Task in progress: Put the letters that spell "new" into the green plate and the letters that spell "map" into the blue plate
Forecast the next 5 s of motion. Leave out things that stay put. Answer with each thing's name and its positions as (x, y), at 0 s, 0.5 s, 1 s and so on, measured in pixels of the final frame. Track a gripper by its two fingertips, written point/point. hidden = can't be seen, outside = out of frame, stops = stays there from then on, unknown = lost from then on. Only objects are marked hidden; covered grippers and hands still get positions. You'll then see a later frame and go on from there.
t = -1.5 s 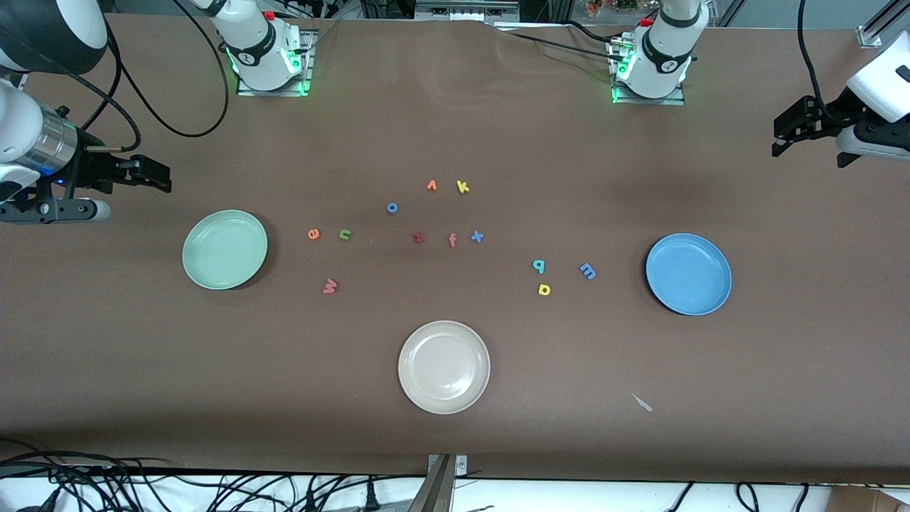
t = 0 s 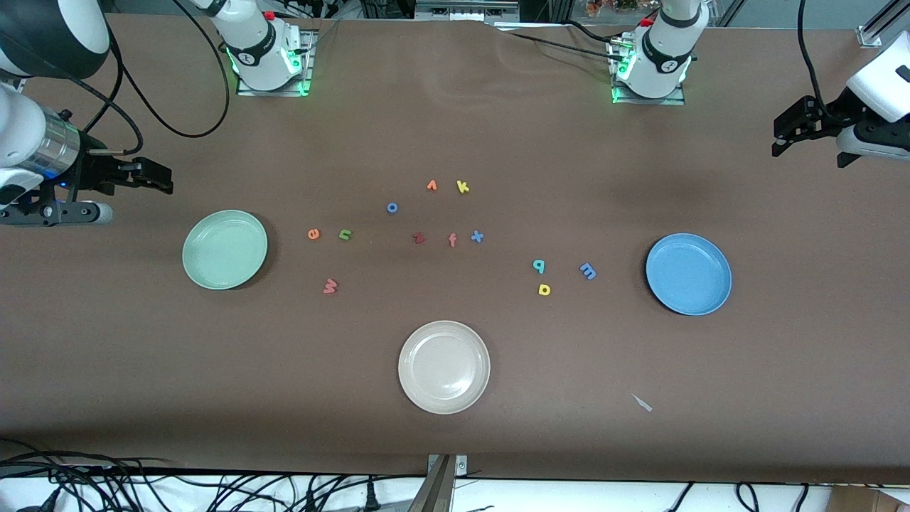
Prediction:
robot's left gripper: (784, 145)/(846, 155) (784, 145)/(846, 155) (784, 145)/(846, 155) (784, 145)/(846, 155) (784, 145)/(846, 155) (784, 145)/(846, 155) (784, 145)/(846, 155) (783, 145)/(846, 155) (788, 150)/(852, 160) (777, 151)/(840, 163) (761, 149)/(824, 163)
robot's right gripper: (116, 190)/(169, 189) (125, 194)/(177, 191) (148, 189)/(198, 190) (200, 183)/(249, 189) (232, 198)/(277, 207) (276, 214)/(316, 226) (310, 229)/(345, 243) (322, 229)/(354, 245) (328, 229)/(359, 245) (332, 231)/(363, 243) (335, 233)/(360, 243)

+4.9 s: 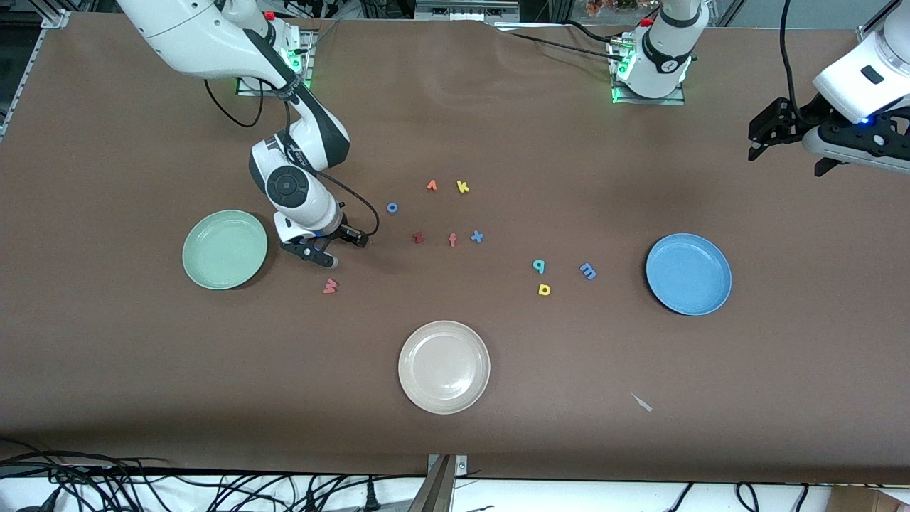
robot's left gripper: (760, 149)/(823, 163) (762, 149)/(825, 163) (752, 147)/(814, 162) (757, 145)/(819, 159) (758, 146)/(820, 160) (736, 181)/(793, 197) (676, 217)/(726, 236) (635, 235)/(677, 253) (639, 238)/(679, 254) (599, 248)/(636, 263) (581, 252)/(614, 271)
robot's right gripper: (334, 233)/(361, 243) (340, 236)/(357, 243) (346, 238)/(355, 242) (325, 243)/(335, 247) (262, 253)/(273, 254) (220, 257)/(233, 256) (224, 257)/(262, 257) (265, 250)/(303, 257) (294, 237)/(328, 245) (299, 233)/(331, 240) (303, 235)/(329, 240)

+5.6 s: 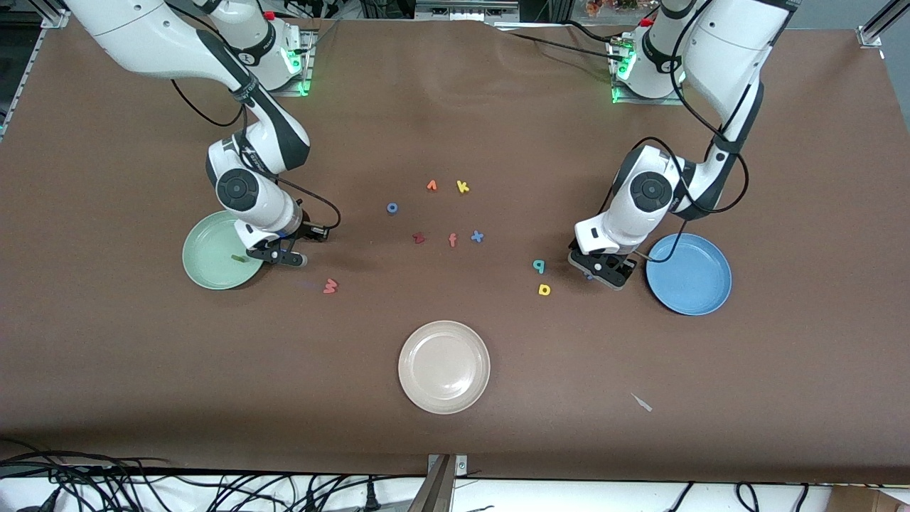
blue letter m: (587, 270) hidden hidden hidden (701, 269) hidden hidden (695, 274) stops
robot's left gripper: (582, 258)/(613, 276) (582, 263)/(608, 278) (587, 268)/(603, 278) (604, 275)/(619, 283) (687, 269)/(705, 276) (712, 259)/(735, 268) (650, 256)/(679, 268) (575, 251)/(603, 258) (529, 262)/(556, 268) stops
robot's right gripper: (309, 237)/(322, 239) (306, 237)/(317, 239) (279, 243)/(290, 245) (226, 252)/(238, 251) (211, 257)/(246, 256) (250, 263)/(287, 271) (296, 270)/(331, 279) (307, 279)/(341, 289) (313, 282)/(345, 291) (323, 285)/(340, 290) (325, 287)/(335, 289)

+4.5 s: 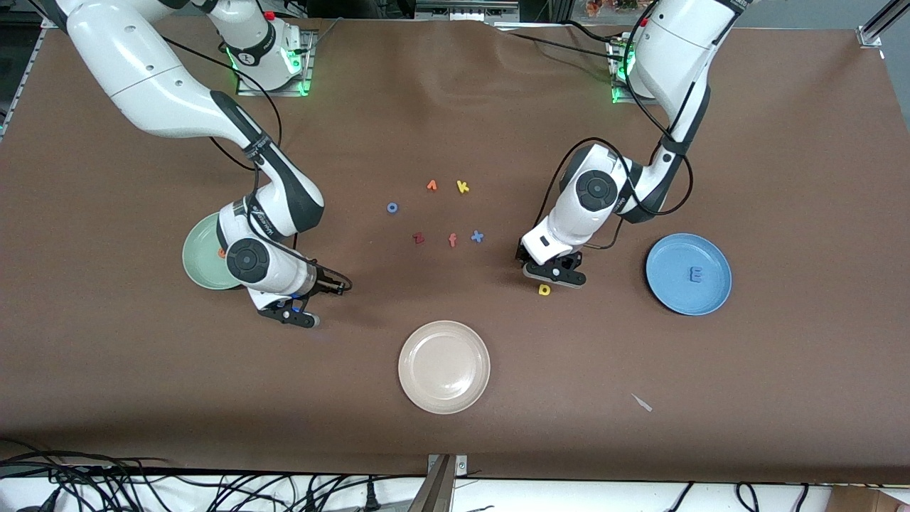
robot's left gripper: (528, 263)/(554, 269) (531, 262)/(552, 267) (542, 268)/(553, 270) (662, 284)/(674, 287) (718, 269)/(735, 273) (658, 269)/(689, 279) (587, 284)/(616, 293) (538, 288)/(566, 295) (531, 280)/(558, 288) (536, 283)/(556, 289) (548, 294)/(560, 298)
robot's right gripper: (323, 285)/(340, 290) (326, 287)/(336, 290) (285, 274)/(296, 276) (226, 256)/(237, 257) (202, 244)/(229, 246) (201, 241)/(245, 241) (195, 231)/(243, 229) (184, 210)/(238, 208) (136, 162)/(193, 166) (98, 166)/(155, 162) (91, 166)/(147, 163)

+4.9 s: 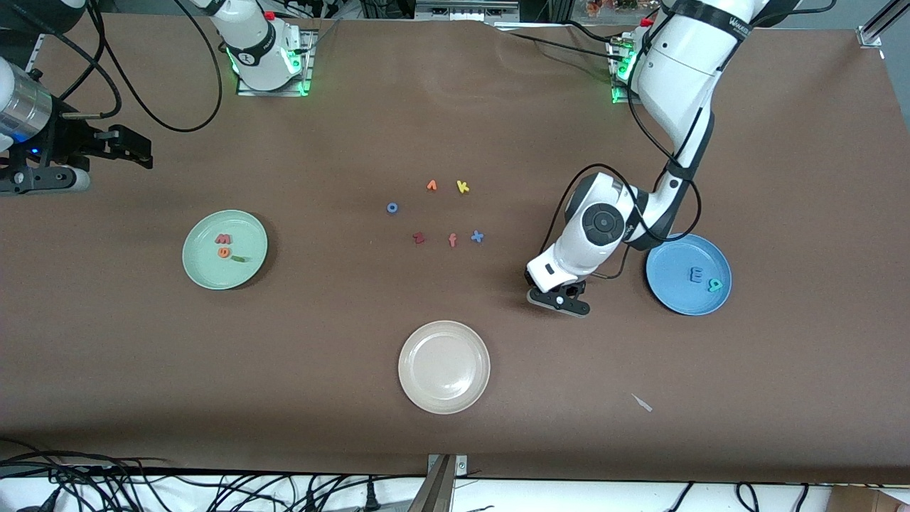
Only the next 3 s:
robot's left gripper: (542, 289)/(554, 293) (634, 297)/(647, 300) (688, 269)/(700, 272) (684, 260)/(715, 268) (715, 229)/(762, 239) (786, 139)/(844, 151) (777, 140)/(834, 144)

